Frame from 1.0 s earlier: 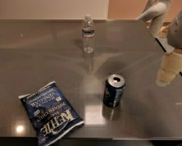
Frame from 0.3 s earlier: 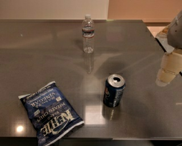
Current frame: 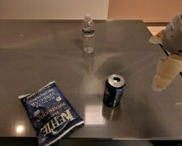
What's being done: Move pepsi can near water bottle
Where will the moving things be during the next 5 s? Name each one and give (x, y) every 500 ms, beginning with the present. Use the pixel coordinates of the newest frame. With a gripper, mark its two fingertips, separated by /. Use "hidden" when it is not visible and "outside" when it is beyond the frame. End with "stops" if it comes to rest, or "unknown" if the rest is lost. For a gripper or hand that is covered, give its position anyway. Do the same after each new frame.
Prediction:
blue Pepsi can: (114, 91) (114, 91) (114, 91) (114, 91) (114, 91) (112, 88) (110, 78) (107, 64) (103, 51) (102, 46) (104, 45)
robot gripper: (150, 41)/(156, 90) (133, 53)/(145, 105) (120, 60)/(134, 112) (113, 62)/(126, 109) (109, 67)/(119, 106) (107, 73)/(112, 94) (105, 63)/(108, 83) (102, 51)/(105, 69) (100, 39)/(100, 55) (100, 35)/(99, 48) (102, 35)/(101, 47)

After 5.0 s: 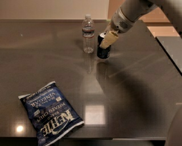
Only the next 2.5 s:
blue Pepsi can: (104, 45) (104, 47) (102, 46) (101, 45) stops
robot gripper: (102, 35)/(101, 47) (101, 36)/(100, 47) (100, 35)/(98, 46) (99, 34)/(97, 46) (99, 33)/(97, 49) (99, 31)/(97, 51)

